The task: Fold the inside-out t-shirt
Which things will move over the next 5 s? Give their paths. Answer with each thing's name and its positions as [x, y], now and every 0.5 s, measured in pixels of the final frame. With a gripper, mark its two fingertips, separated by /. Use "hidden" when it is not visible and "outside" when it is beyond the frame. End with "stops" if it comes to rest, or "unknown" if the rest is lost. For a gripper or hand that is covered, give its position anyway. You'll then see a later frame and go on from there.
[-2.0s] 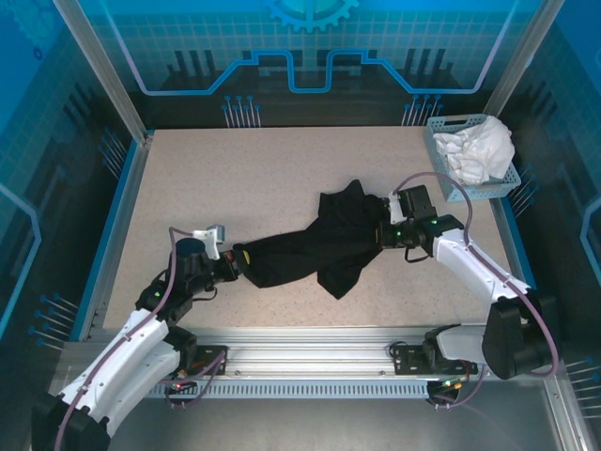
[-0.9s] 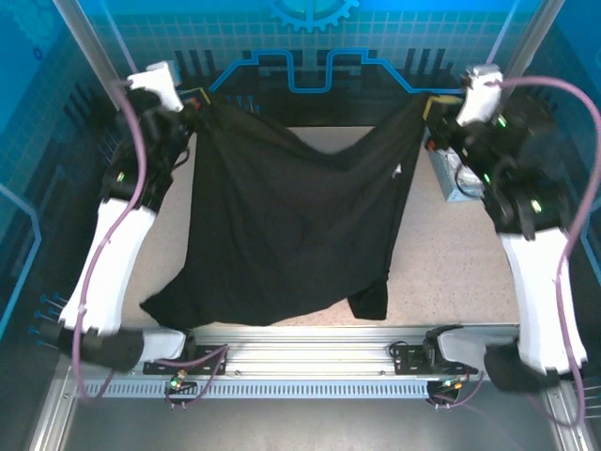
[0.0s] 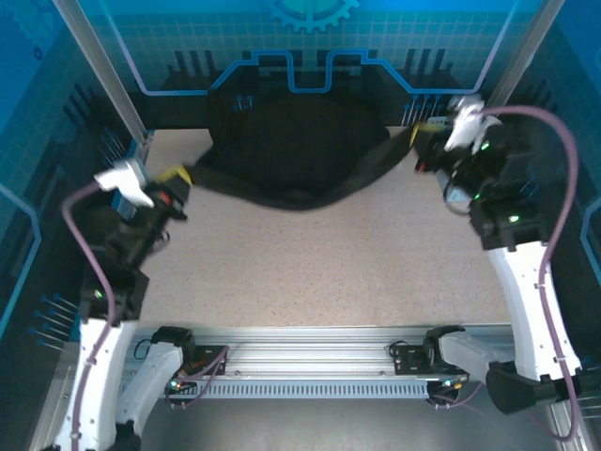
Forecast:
black t-shirt: [296, 150] [297, 199] [295, 195] [298, 199] stops
robot's left gripper: [183, 166]/[183, 166] [227, 273]/[237, 269] [280, 245]/[297, 253] [295, 251]/[310, 259] [288, 250]/[305, 257] [286, 258]/[298, 263] [293, 255]/[293, 255] [284, 243]/[284, 243] [279, 248]/[279, 248] [287, 239]/[301, 250] [309, 231]/[309, 231]
robot's right gripper: [418, 127]/[418, 127] [387, 237]/[387, 237] [393, 216]/[393, 216] [400, 240]/[400, 240] [398, 249]/[410, 250] [375, 249]/[389, 247] [362, 248]/[376, 245] [321, 254]/[339, 240] [313, 242]/[313, 241] [312, 234]/[313, 233] [320, 232]/[329, 226]

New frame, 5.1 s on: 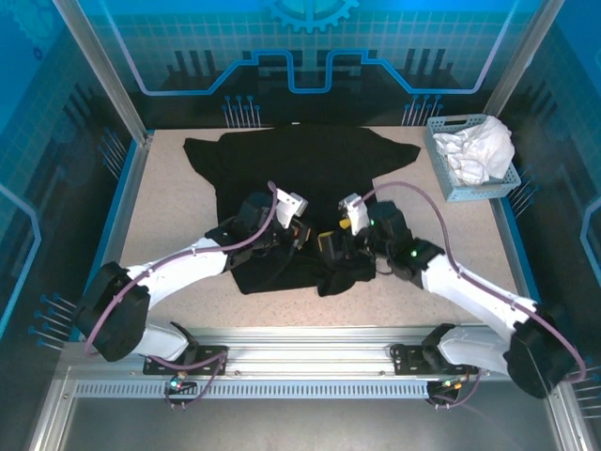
black t-shirt: [299, 201] [300, 201] [302, 198] [293, 200] [284, 205] [281, 206] [281, 203] [280, 208] [275, 224] [306, 224] [305, 224]
robot's left gripper: [308, 229]/[308, 229] [296, 221]/[297, 221] [297, 211]/[297, 211] [306, 196]/[306, 197] [303, 175]/[303, 176] [286, 163]/[286, 163] [230, 149]/[230, 149] [213, 148]/[213, 148] [204, 158]/[205, 158] [221, 223]/[221, 222] [254, 215]/[271, 212]
robot's right gripper: [321, 237]/[340, 225] [296, 275]/[308, 259] [290, 233]/[305, 219] [292, 209]/[309, 197] [287, 211]/[309, 196] [291, 215]/[300, 208] [312, 221]/[313, 221] [318, 232]/[319, 232] [306, 214]/[306, 214] [326, 166]/[326, 166] [321, 177]/[321, 177]

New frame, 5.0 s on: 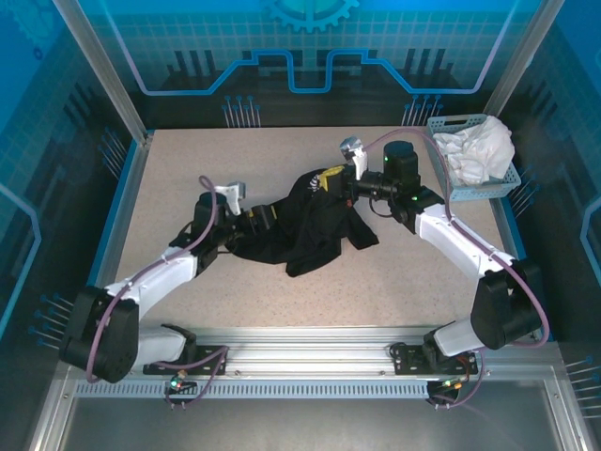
black t-shirt: [305, 224] [303, 220] [300, 219] [277, 234] [282, 236] [278, 230] [275, 224] [278, 223] [289, 236] stops
robot's left gripper: [255, 214]/[272, 211] [286, 209]/[286, 209] [246, 207]/[246, 207] [227, 216]/[228, 215] [251, 221]/[265, 220] [281, 211]/[286, 211] [258, 160]/[258, 160] [219, 156]/[219, 156] [221, 205]/[224, 203] [247, 221]/[262, 218] [263, 216]/[263, 216]
robot's right gripper: [321, 177]/[321, 177] [321, 166]/[322, 165] [337, 172]/[338, 172] [332, 210]/[333, 210] [333, 224]/[334, 224] [333, 223]/[333, 223] [342, 206]/[342, 205] [352, 210]/[352, 210] [358, 219]/[359, 218] [355, 222]/[355, 222] [356, 223]/[356, 223]

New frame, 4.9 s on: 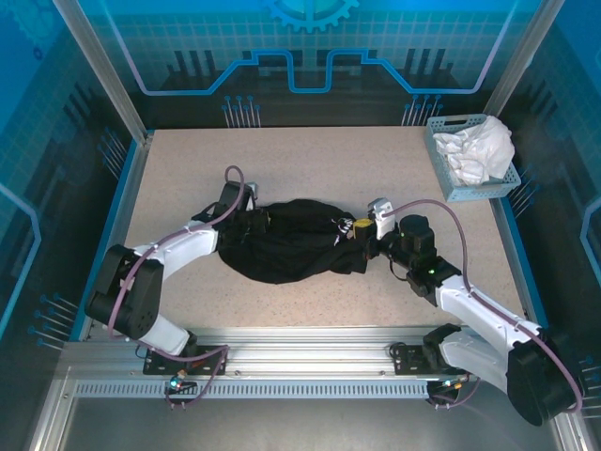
black t-shirt: [291, 241] [300, 225] [294, 220] [285, 204] [270, 216] [267, 222] [275, 213] [324, 166] [315, 192] [306, 218] [305, 229]
robot's left gripper: [261, 219]/[264, 219] [221, 162]/[222, 162] [229, 145]/[230, 144] [228, 116]/[228, 116] [252, 119]/[253, 119] [245, 118]/[246, 118] [237, 114]/[237, 114] [177, 107]/[177, 107] [214, 229]/[223, 222] [268, 225]/[286, 226] [289, 238]/[300, 238]
robot's right gripper: [355, 223]/[355, 223] [374, 211]/[375, 211] [363, 209]/[364, 209] [351, 178]/[351, 177] [311, 186]/[315, 183] [323, 244]/[341, 236] [333, 237]/[333, 237] [410, 152]/[410, 152] [339, 199]/[339, 198] [346, 195]/[346, 195] [352, 192]/[352, 192]

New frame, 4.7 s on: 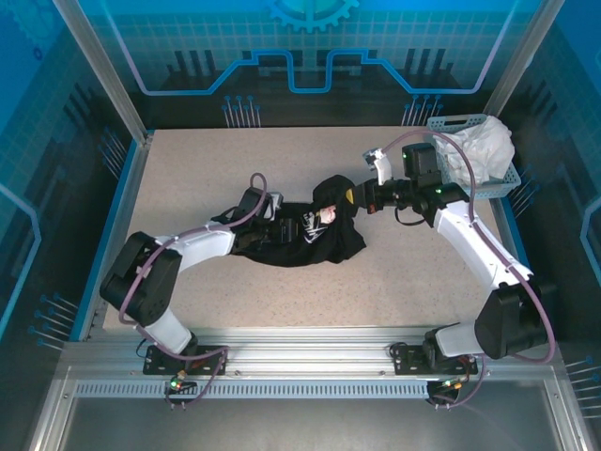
black t-shirt: [302, 228] [306, 230] [310, 231] [311, 222] [317, 223] [322, 226] [320, 225] [317, 224] [316, 225] [313, 224] [310, 223]
robot's left gripper: [277, 229]/[293, 230] [292, 238]/[305, 237] [298, 244]/[312, 244] [297, 228]/[298, 228] [273, 155]/[273, 155] [301, 230]/[320, 235] [313, 233]/[314, 233] [303, 189]/[303, 189] [298, 191]/[298, 191] [297, 191]/[297, 191] [278, 179]/[278, 179]
robot's right gripper: [348, 194]/[349, 194] [352, 192]/[352, 192] [352, 191]/[353, 191] [369, 178]/[369, 178] [403, 176]/[422, 174] [385, 202]/[403, 201] [376, 206]/[394, 204] [355, 227]/[376, 227] [359, 238]/[380, 238] [364, 257]/[378, 259] [382, 252]/[383, 252]

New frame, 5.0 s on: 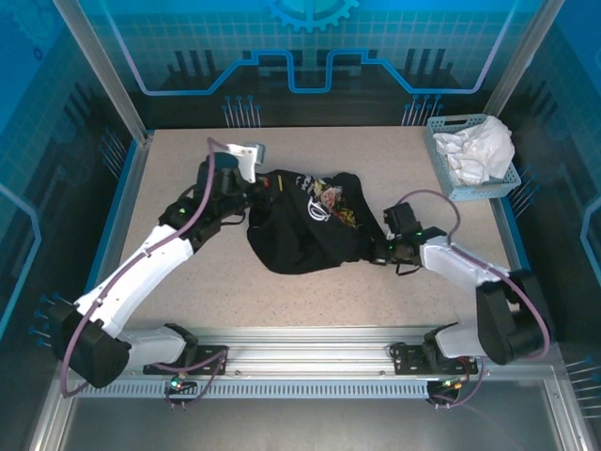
black t-shirt: [310, 223] [316, 191] [292, 211] [279, 225] [285, 221] [297, 228] [311, 238] [316, 236] [314, 227] [312, 222] [308, 226]
robot's left gripper: [279, 179]/[279, 179] [231, 130]/[231, 130] [267, 153]/[267, 153] [271, 158]/[271, 158] [263, 160]/[263, 160] [253, 171]/[254, 171] [256, 221]/[274, 225] [295, 230]/[306, 237] [294, 182]/[295, 183] [297, 174]/[297, 174] [298, 174]/[298, 175]
robot's right gripper: [382, 253]/[382, 253] [465, 173]/[466, 173] [390, 197]/[411, 195] [290, 245]/[306, 229] [291, 225]/[292, 225] [332, 213]/[332, 213] [323, 215]/[324, 215] [324, 213]/[324, 212] [348, 179]/[349, 179] [343, 194]/[356, 186] [308, 211]/[313, 204]

